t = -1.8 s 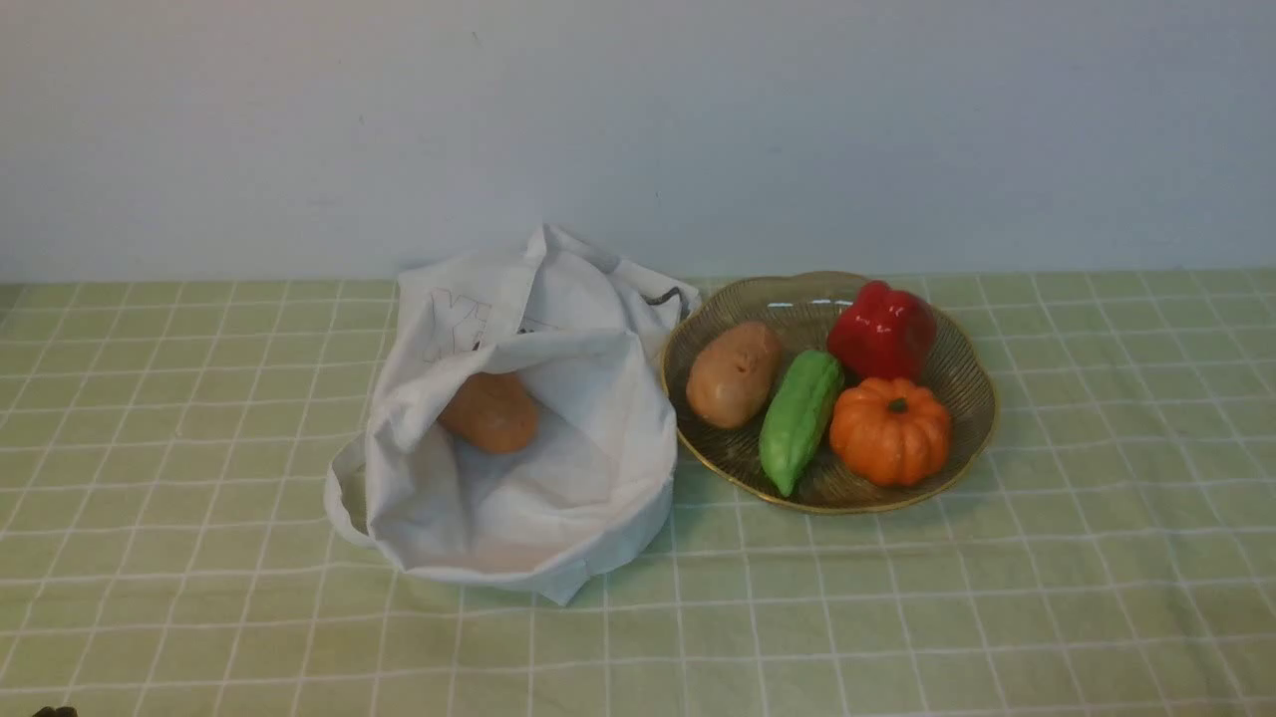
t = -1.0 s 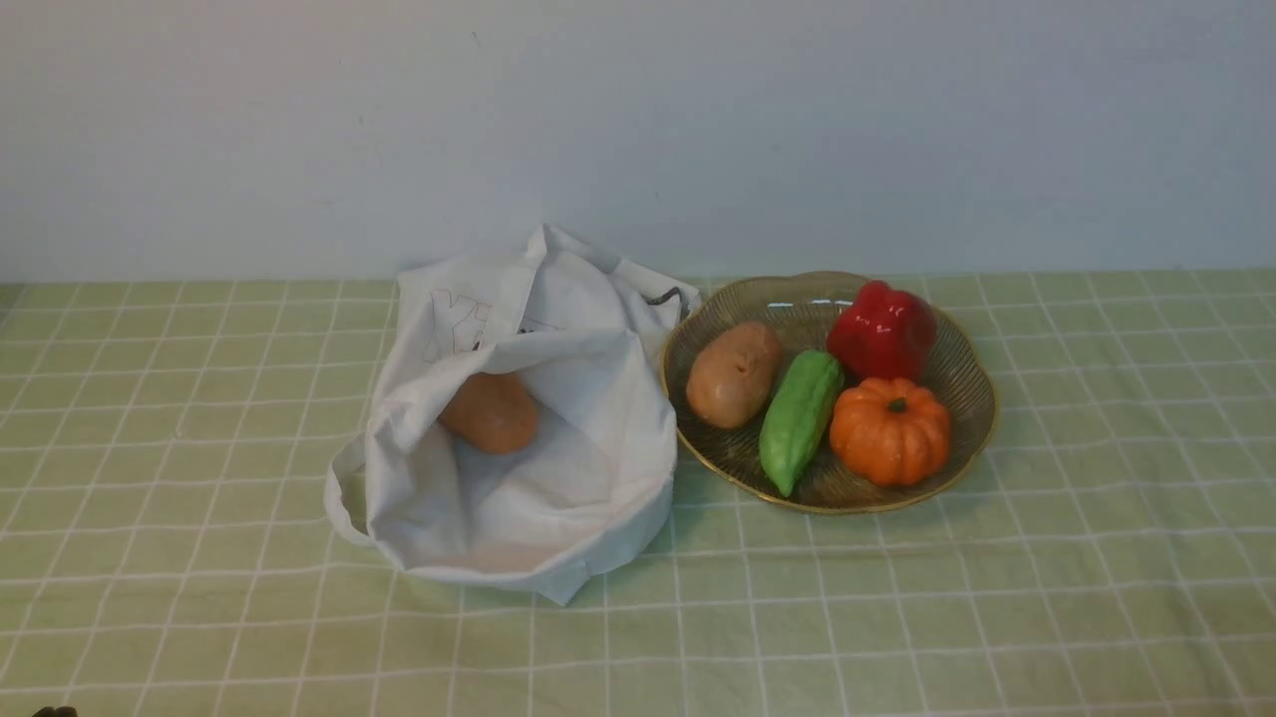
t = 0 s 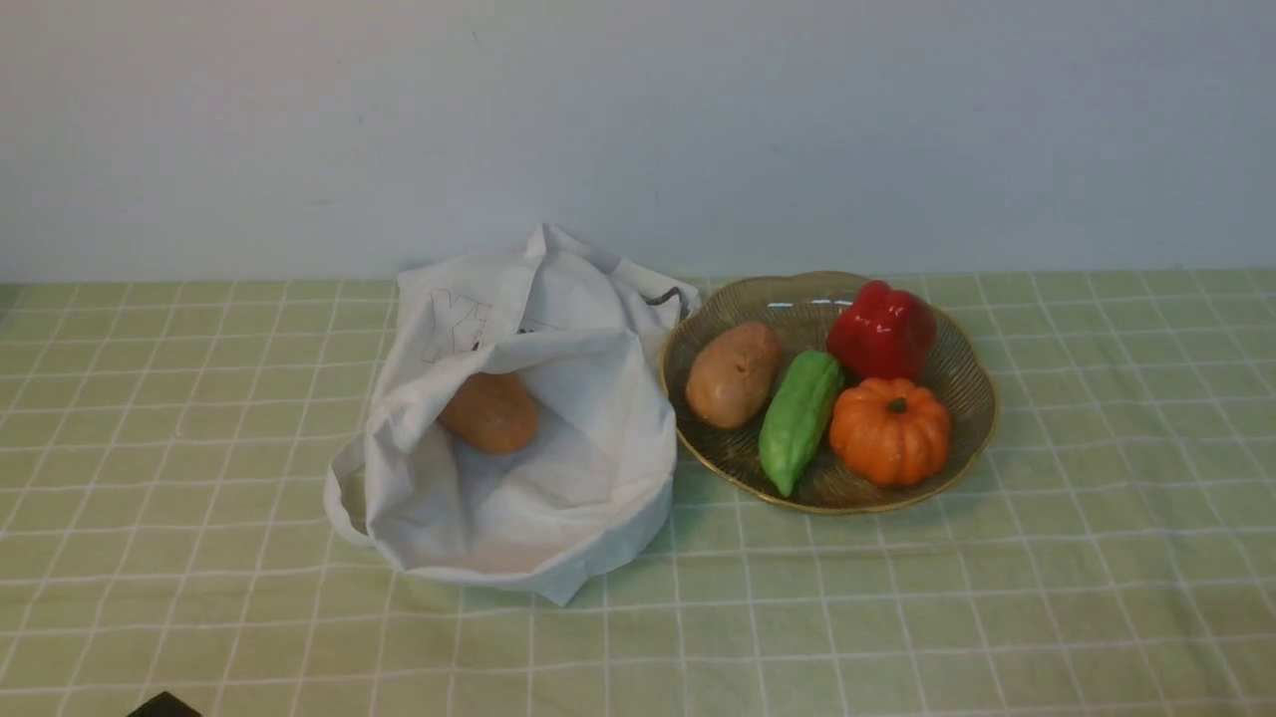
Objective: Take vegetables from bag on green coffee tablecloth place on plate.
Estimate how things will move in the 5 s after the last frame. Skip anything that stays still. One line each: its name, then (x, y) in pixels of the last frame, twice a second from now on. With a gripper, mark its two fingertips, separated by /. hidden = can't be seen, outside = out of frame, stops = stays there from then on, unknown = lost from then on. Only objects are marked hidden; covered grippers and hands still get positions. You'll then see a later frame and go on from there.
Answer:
large brown potato: (484, 410) (484, 410) (484, 410) hidden (484, 410) hidden hidden hidden hidden (544, 500) (731, 394)
robot's left gripper: outside (198, 656)/(198, 656) (515, 640)/(515, 640) (557, 466)/(560, 466) (426, 403)/(485, 390) (460, 404)/(524, 381) (458, 416)/(522, 388) (456, 447)/(512, 409) (483, 426)/(540, 404) (507, 514)/(578, 520) (693, 428)/(769, 440)

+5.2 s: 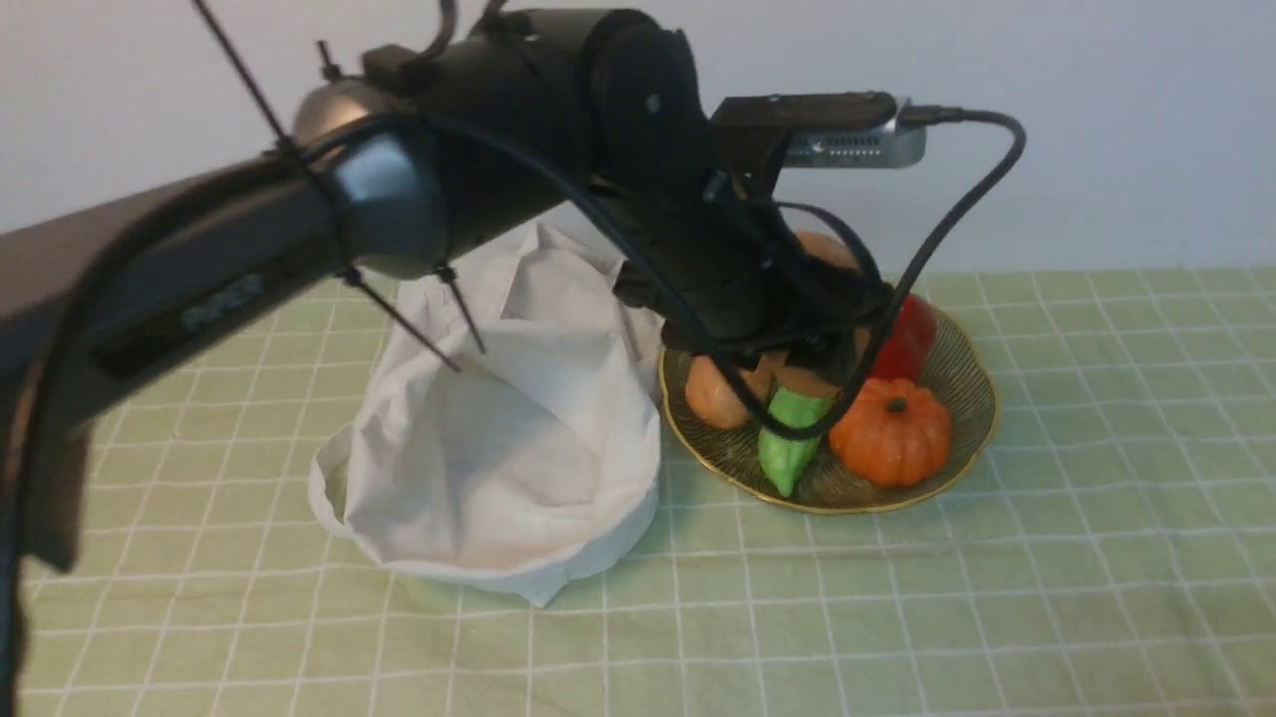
large brown potato: (817, 313) (831, 319) (819, 349) stops
robot's left gripper: (765, 361)/(837, 372) (796, 349)/(862, 364) (777, 319)/(861, 343) (622, 140)/(622, 140) (502, 368)/(502, 368) (429, 521)/(429, 521) (393, 636)/(393, 636) (280, 663)/(280, 663) outside outside outside

